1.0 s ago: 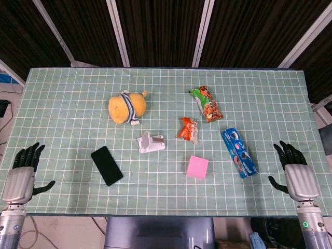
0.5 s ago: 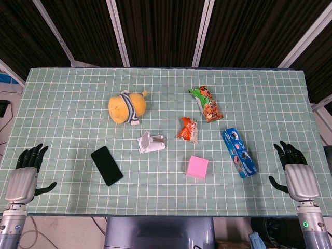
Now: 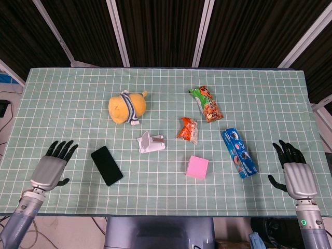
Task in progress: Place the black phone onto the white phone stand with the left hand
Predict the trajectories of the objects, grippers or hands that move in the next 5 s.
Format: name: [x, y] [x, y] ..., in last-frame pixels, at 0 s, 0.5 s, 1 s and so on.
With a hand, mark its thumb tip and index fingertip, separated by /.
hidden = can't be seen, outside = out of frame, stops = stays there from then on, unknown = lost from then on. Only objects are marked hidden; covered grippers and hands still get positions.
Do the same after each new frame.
black phone: [107, 166] [107, 166] [107, 166] [107, 166] [107, 166] [107, 165] [108, 165] [113, 155] [127, 143] [137, 139] [143, 137]
left robot hand: [68, 179]/[78, 145] [87, 172]/[107, 144] [95, 174]/[116, 151] [99, 177]/[119, 156] [100, 176]/[119, 157] [101, 175]/[118, 158] [102, 175]/[119, 159] [107, 165]/[122, 147] [127, 155]/[132, 132] [139, 150]/[138, 129] [146, 146]/[143, 128]

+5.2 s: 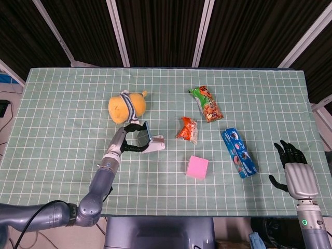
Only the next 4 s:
left robot hand: [148, 145]/[145, 128] [148, 145]/[147, 128] [148, 146]/[147, 129] [148, 145]/[146, 129] [146, 146]/[144, 128] [142, 145]/[138, 121] [137, 150]/[132, 122] [108, 158]/[107, 126] [71, 171]/[67, 139]

